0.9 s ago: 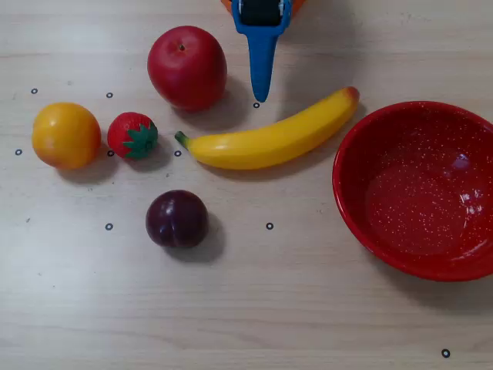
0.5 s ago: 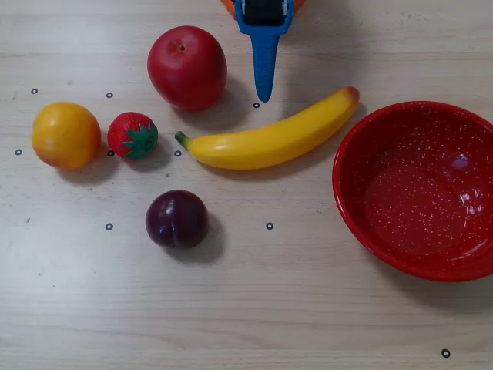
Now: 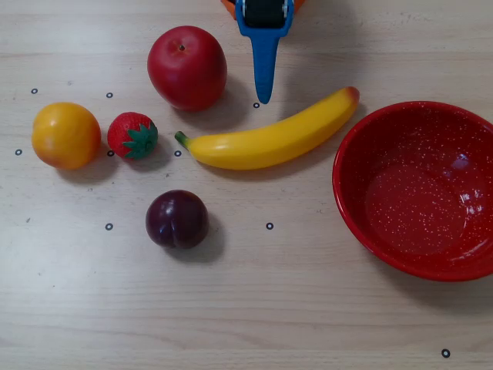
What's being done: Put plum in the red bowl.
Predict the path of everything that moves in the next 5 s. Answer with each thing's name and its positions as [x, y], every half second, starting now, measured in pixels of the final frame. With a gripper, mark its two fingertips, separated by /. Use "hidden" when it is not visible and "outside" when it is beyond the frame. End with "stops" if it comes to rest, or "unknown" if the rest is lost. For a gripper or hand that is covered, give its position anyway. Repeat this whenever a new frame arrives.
blue robot gripper: [264, 102]/[264, 92] [253, 95]/[254, 86] [215, 124]/[218, 114] [178, 154]/[181, 143] [168, 217]/[178, 162] [163, 266]/[175, 181] [171, 290]/[178, 196] [182, 304]/[183, 205] [173, 301]/[181, 204] [171, 298]/[180, 203] [169, 301]/[179, 205]

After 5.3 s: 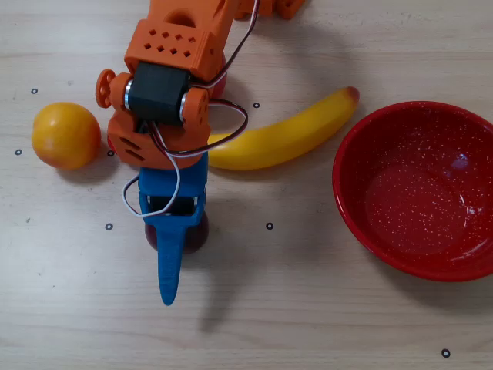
dark purple plum: [177, 225] [176, 228] [174, 227] [176, 199] [218, 122] [350, 105] [435, 133] [448, 228] [386, 196] [392, 204] [398, 212]
blue robot gripper: [168, 304]/[178, 206] [170, 291]/[177, 207] [174, 273]/[177, 205] [175, 247]/[180, 176] [224, 170]/[219, 102] [382, 145]/[333, 93] [481, 142]/[405, 105] [491, 174]/[415, 150] [419, 137]/[393, 122] [357, 121]/[341, 109] [295, 106]/[289, 97]

